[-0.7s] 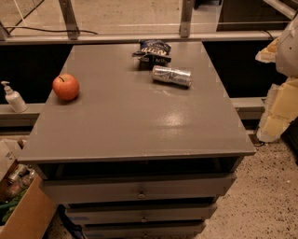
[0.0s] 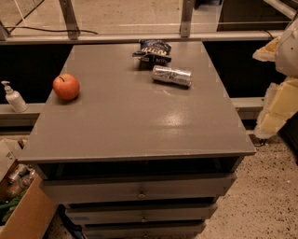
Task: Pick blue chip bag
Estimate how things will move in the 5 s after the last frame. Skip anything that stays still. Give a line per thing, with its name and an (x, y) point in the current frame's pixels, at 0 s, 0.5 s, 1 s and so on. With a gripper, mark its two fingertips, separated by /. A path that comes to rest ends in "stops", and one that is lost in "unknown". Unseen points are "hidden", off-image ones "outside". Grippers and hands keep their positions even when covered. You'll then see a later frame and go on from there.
robot gripper: (259, 135)/(253, 56) (243, 122)/(241, 51) (227, 109)/(228, 47) (211, 99)/(218, 44) (197, 92)/(214, 43) (181, 82)/(202, 41) (171, 73)/(194, 39) (159, 64)/(182, 37) (147, 60)/(169, 37) (141, 59)/(162, 40) (140, 60)/(158, 42)

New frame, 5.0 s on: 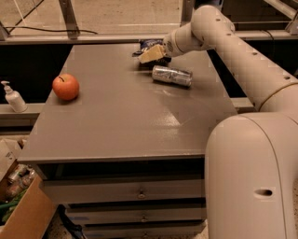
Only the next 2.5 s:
blue chip bag: (153, 52) (150, 52) (150, 51) (148, 47) (143, 43) (139, 41)
robot gripper: (140, 60)/(158, 42) (143, 58)/(152, 47) (148, 55)/(150, 49) (145, 48)/(147, 43) (142, 42)/(143, 39) (138, 40)/(140, 36)

